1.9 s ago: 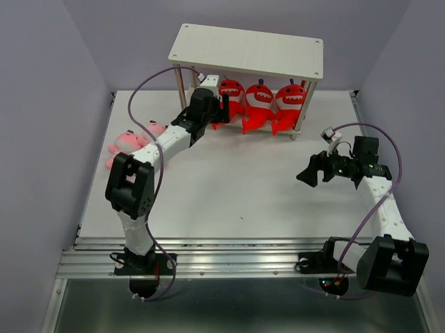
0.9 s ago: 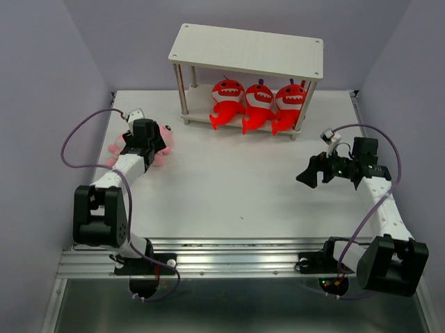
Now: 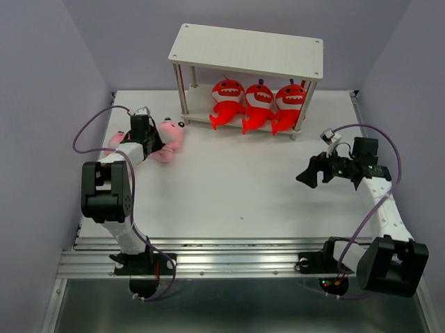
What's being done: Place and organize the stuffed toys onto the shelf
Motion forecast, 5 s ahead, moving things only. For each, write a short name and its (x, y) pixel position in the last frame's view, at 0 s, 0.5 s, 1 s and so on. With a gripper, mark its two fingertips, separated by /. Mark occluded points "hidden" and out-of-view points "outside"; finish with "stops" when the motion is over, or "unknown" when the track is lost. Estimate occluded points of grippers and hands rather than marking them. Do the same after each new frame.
pink striped plush toy: (168, 140) (229, 168) (276, 179) (287, 182) (283, 184) (280, 180) (276, 177) (275, 177) (274, 177) (255, 159) (232, 120)
robot's left gripper: (162, 145)/(162, 145) (216, 170)/(216, 170) (267, 180)/(267, 180) (276, 183)/(276, 183) (269, 184)/(275, 185) (248, 182)/(261, 188) (247, 190)/(258, 195) (256, 189)/(266, 192) (262, 190)/(262, 190) (247, 177)/(248, 177) (224, 134)/(225, 135)
robot's right gripper: (296, 177)/(310, 166) (297, 181)/(303, 166) (281, 176)/(291, 163) (285, 176)/(301, 165) (288, 174)/(288, 174) (287, 168)/(287, 168) (282, 163)/(282, 163) (281, 164)/(281, 163) (281, 167)/(282, 164) (283, 167)/(299, 152) (289, 177)/(308, 166)

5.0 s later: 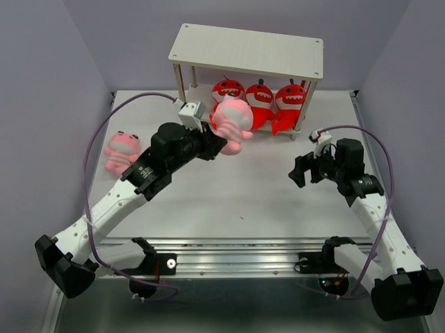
pink striped plush toy: (232, 123) (225, 71) (218, 48) (214, 35) (214, 36) (211, 36) stops
pink striped plush toy: (122, 153) (122, 153) (122, 153) (122, 153) (122, 153) (122, 153) (123, 153) (124, 153) (125, 145) (136, 143) (194, 159)
robot's left gripper: (225, 141)/(226, 141) (220, 92)/(221, 92) (207, 39)/(208, 38) (208, 48)/(209, 48) (198, 51)/(211, 47) (177, 38)/(195, 34) (114, 125)/(133, 114) (106, 160)/(121, 147) (117, 161)/(123, 157) (132, 156)/(132, 156) (182, 165)/(182, 165)

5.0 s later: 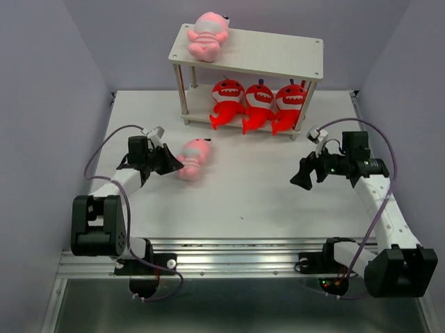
pink striped plush toy: (194, 159) (245, 176) (278, 188) (287, 192) (294, 180) (297, 169) (296, 166) (296, 164) (288, 139) (271, 89) (272, 45)
robot's left gripper: (182, 165)/(182, 165) (235, 183)/(235, 183) (270, 194)/(270, 194) (274, 192)/(274, 192) (265, 184)/(278, 187) (266, 190)/(280, 195) (277, 184)/(292, 186) (285, 181)/(286, 181) (276, 165)/(276, 165) (252, 115)/(253, 115) (261, 65)/(262, 65)
robot's right gripper: (290, 180)/(304, 165) (282, 170)/(295, 165) (284, 173)/(303, 177) (290, 182)/(297, 183) (304, 168)/(304, 168) (302, 156)/(302, 156) (302, 154)/(302, 154) (303, 154)/(303, 154) (302, 147)/(318, 138) (305, 148)/(323, 137) (297, 173)/(313, 163)

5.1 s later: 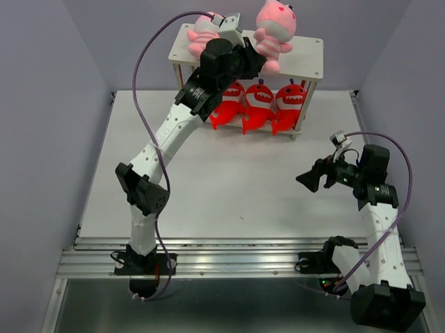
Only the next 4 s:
pink striped plush toy: (274, 35) (268, 42) (265, 42) (266, 46) stops
robot's left gripper: (263, 58)/(264, 58) (259, 64)/(260, 64) (252, 62)/(260, 61) (246, 61)/(261, 56) (245, 59)/(265, 52) (238, 57)/(259, 51) (188, 91)/(212, 97) (156, 155)/(180, 158) (151, 162)/(175, 164)
robot's right gripper: (296, 177)/(312, 166) (296, 179)/(312, 167) (297, 179)/(313, 167) (297, 178)/(314, 166) (297, 178)/(314, 166) (298, 178)/(315, 166) (302, 174)/(321, 164) (325, 151)/(350, 155) (336, 153)/(362, 159)

